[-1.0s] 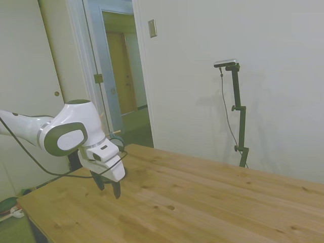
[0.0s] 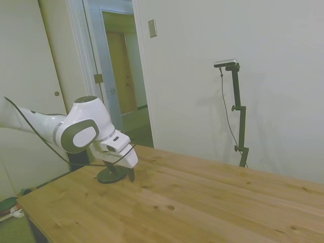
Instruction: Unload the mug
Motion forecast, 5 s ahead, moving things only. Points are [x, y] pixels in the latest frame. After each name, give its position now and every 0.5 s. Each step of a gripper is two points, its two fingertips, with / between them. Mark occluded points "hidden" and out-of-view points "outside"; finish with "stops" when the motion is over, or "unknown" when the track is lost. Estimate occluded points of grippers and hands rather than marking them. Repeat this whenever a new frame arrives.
blue enamel mug: hidden [115, 146] [115, 146] [115, 146] [115, 146] [115, 146] [114, 145] [115, 144] [115, 144] [116, 142] [117, 140]
gripper: [132, 182]/[117, 176] [136, 165]/[120, 163] [136, 159]/[119, 157] [137, 153]/[120, 153] [136, 149]/[119, 151] [131, 143]/[115, 147] [132, 139]/[117, 143] [132, 140]/[116, 144] [127, 140]/[118, 142] [127, 139]/[117, 141] [122, 140]/[122, 140]

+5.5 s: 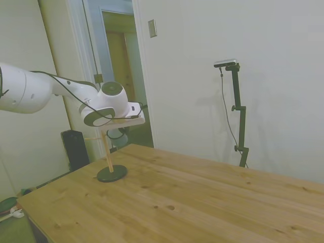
blue enamel mug: [117, 137] [127, 134] [127, 158] [127, 172] [130, 181] [131, 184] stops
gripper: [126, 133]/[126, 133] [137, 132]/[137, 132] [137, 154]/[137, 154] [137, 170]/[137, 170] [139, 181]/[139, 181] [144, 184]/[144, 184] [143, 184]/[143, 184] [145, 182]/[139, 181] [147, 181]/[135, 179] [147, 170]/[129, 168] [133, 159]/[114, 158]

